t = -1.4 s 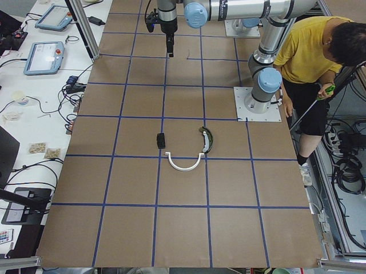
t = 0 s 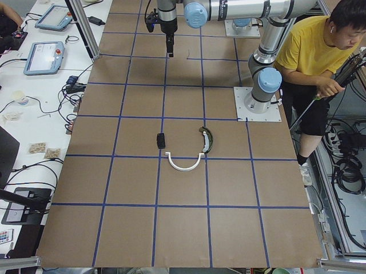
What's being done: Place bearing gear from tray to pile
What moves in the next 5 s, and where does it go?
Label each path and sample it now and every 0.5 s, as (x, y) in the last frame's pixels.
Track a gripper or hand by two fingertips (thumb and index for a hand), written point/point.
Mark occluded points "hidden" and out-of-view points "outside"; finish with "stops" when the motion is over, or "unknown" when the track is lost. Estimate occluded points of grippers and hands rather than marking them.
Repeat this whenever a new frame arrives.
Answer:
green-handled reacher tool: (305, 112) (305, 110) (304, 108) (304, 106) (304, 108) (304, 108) (303, 108) (303, 107) (303, 106) stops
hand on the left: (337, 86)/(343, 90) (336, 85)/(342, 89) (335, 84)/(340, 89) (334, 84)/(339, 88) (333, 85)/(338, 90) (333, 86)/(338, 91) (332, 85)/(337, 89) (331, 84)/(336, 88) (330, 78)/(336, 82) (328, 70)/(335, 72) (326, 61)/(334, 63)
robot's right gripper: outside outside outside outside outside outside outside outside outside (162, 7)/(162, 5) (170, 46)/(170, 44)

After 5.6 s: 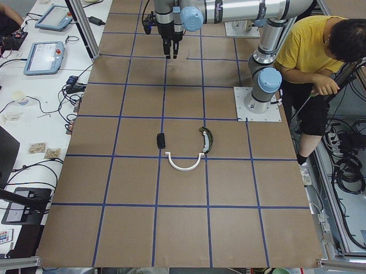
small black bearing gear: (175, 57) (173, 63) (173, 63) (173, 63) (173, 63) (173, 63) (173, 63) (173, 63) (167, 66) (157, 71) (163, 106)
robot's left gripper: (169, 59)/(169, 47) (167, 59)/(168, 48) (167, 58)/(169, 48) (172, 60)/(175, 50) (172, 65)/(175, 55) (172, 68)/(175, 59) (173, 68)/(175, 61) (174, 66)/(175, 64) (171, 65)/(172, 62) (158, 75)/(159, 72) (160, 107)/(160, 103)
robot's right gripper: (174, 57)/(174, 54) (162, 21)/(161, 14) outside outside outside outside outside outside outside outside outside

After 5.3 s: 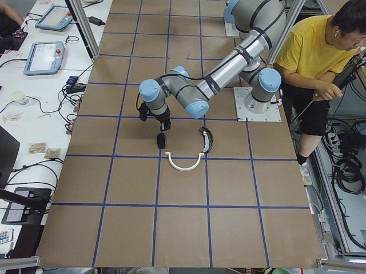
small black bearing gear: (166, 127) (174, 138) (179, 145) stops
small black bearing gear: hidden hidden (172, 38) (175, 55) (177, 58) stops
green-handled reacher tool: (304, 111) (303, 106) (303, 104) (306, 105) (307, 107) (305, 107) (307, 119) (308, 130) (309, 139) (307, 143) (306, 147)
hand on the left: (337, 90)/(341, 95) (332, 61)/(337, 65) (328, 42)/(333, 45) (327, 47)/(332, 50) (326, 65)/(331, 67) (328, 83)/(325, 94) (320, 86)/(316, 96) (312, 89)/(308, 97) (306, 92)/(302, 100) (305, 96)/(301, 104) (304, 101)/(300, 108)
hand on the right: (317, 94)/(315, 99) (313, 89)/(311, 95) (313, 87)/(310, 94) (316, 89)/(314, 95) (319, 89)/(316, 96) (317, 90)/(313, 97) (313, 98)/(309, 106) (308, 107)/(306, 114) (306, 112)/(303, 120) (305, 114)/(302, 122) (304, 115)/(300, 123)
robot's left gripper: (169, 128)/(169, 124) (179, 143)/(179, 139) (180, 145)/(180, 141) (180, 146)/(180, 141) (177, 148)/(177, 133) (162, 117)/(162, 103) (159, 82)/(159, 71) (166, 68)/(167, 58) (171, 62)/(174, 53) (174, 63)/(177, 54) (176, 63)/(178, 56)
robot's right gripper: outside (171, 15)/(168, 14) (172, 44)/(171, 42) (176, 57)/(175, 55) (168, 44)/(167, 38) outside outside outside outside outside outside

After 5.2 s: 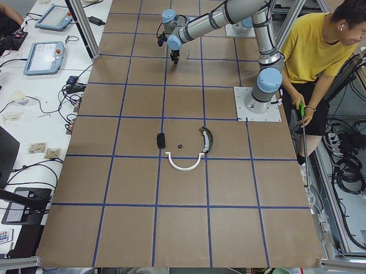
small black bearing gear: (177, 59) (172, 61) (167, 62) (157, 88) (160, 108) (169, 125) (178, 141) stops
green-handled reacher tool: (305, 148) (302, 141) (298, 133) (300, 135) (300, 134) (299, 131) (297, 128) (316, 131) (333, 132) hidden hidden
hand on the left: (304, 103)/(300, 109) (302, 99)/(298, 106) (300, 95)/(296, 103) (301, 93)/(297, 101) (301, 92)/(296, 100) (300, 92)/(296, 100) (300, 92)/(296, 99) (300, 90)/(296, 97) (300, 89)/(297, 96) outside outside
hand on the right: (304, 115)/(300, 123) (303, 108)/(299, 116) (302, 100)/(299, 109) (303, 97)/(300, 105) (310, 76)/(307, 81) (320, 50)/(317, 49) (329, 23)/(326, 17) (331, 23)/(327, 18) (332, 24)/(330, 19) (339, 21)/(343, 18) (345, 19)/(355, 17)
robot's left gripper: (176, 64)/(178, 57) (177, 62)/(178, 60) (168, 65)/(169, 62) (155, 90)/(156, 87) (161, 122)/(162, 118) (176, 141)/(176, 137) (179, 143)/(179, 139) (179, 142)/(179, 139) (179, 142)/(179, 139) (179, 144)/(178, 136) (170, 136)/(170, 123)

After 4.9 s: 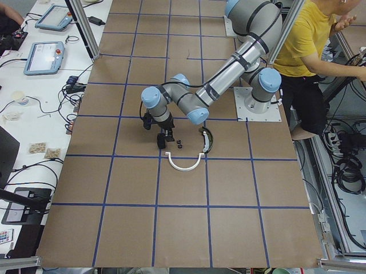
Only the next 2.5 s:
robot's left gripper: (174, 140)/(174, 129) (158, 104)/(159, 91) (162, 66)/(163, 54) (169, 57)/(171, 46) (173, 55)/(175, 43) (174, 56)/(176, 44)

